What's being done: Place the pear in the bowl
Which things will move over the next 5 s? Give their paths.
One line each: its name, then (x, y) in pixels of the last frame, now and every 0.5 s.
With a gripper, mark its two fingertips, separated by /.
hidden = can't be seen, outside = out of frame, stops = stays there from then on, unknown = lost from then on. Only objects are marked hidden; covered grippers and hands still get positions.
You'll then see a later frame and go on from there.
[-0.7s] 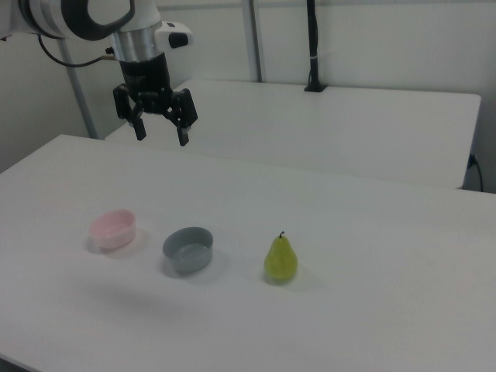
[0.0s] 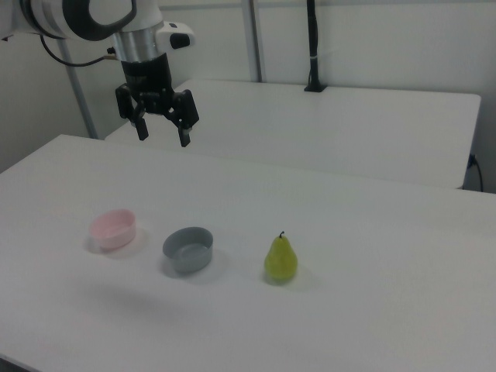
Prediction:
green pear: (281, 260) (281, 260) (281, 260) (281, 260) (281, 260) (281, 260) (281, 260) (282, 258) (273, 244) (248, 212) (217, 186)
gripper: (185, 144)/(147, 139) (191, 145)/(150, 142) (218, 153)/(174, 154) (261, 165)/(219, 166) (288, 200)/(247, 199) (291, 237)/(253, 233) (299, 253)/(262, 248) (293, 259)/(270, 256) (289, 247)/(266, 244) (266, 212)/(242, 209) (234, 181)/(209, 178)

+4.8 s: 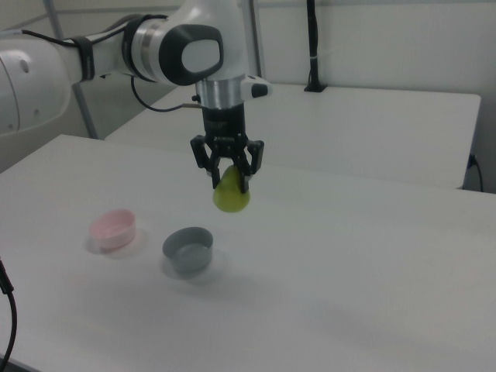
green pear: (231, 191) (190, 179) (150, 166) (130, 175) (122, 196) (114, 217) (113, 222) stops
gripper: (245, 192)/(220, 189) (195, 155)/(170, 152) (152, 154)/(129, 151) (132, 178)/(111, 175) (124, 201)/(104, 199) (121, 217)/(103, 215) (122, 221)/(102, 219) (126, 207)/(98, 204) (139, 179)/(111, 174) (152, 163)/(125, 155) (186, 147)/(150, 140)

